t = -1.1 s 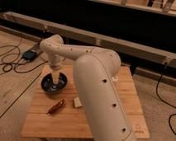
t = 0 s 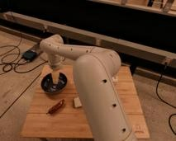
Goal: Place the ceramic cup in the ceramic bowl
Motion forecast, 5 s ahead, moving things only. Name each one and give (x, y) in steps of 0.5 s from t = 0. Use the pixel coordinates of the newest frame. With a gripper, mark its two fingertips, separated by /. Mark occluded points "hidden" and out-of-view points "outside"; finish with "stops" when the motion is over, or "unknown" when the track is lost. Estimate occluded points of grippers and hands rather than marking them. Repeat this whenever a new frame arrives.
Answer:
white cup: hidden hidden hidden hidden (108, 106) (108, 106) (108, 106) (108, 106) (108, 107) (107, 108) (104, 101)
robot's right gripper: (57, 84)/(60, 71) (57, 84)/(60, 71) (57, 84)/(60, 71) (58, 84)/(62, 71) (69, 87)/(73, 73) (77, 95)/(83, 80) (89, 104)/(99, 89) (98, 108)/(108, 94) (102, 110)/(114, 97) (105, 109)/(111, 103) (106, 96)/(107, 96)

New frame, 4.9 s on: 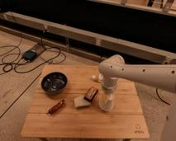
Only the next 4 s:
white cup: (107, 103) (94, 93) (81, 83) (69, 76) (62, 76) (57, 78) (56, 80) (55, 81) (55, 82)
robot's right gripper: (107, 100)/(108, 99) (94, 87)/(94, 86) (80, 79)/(80, 78) (70, 72)/(70, 72) (62, 72)/(62, 72) (56, 75)/(56, 74) (55, 80)/(54, 74) (55, 83)/(52, 72) (55, 83)/(52, 72)

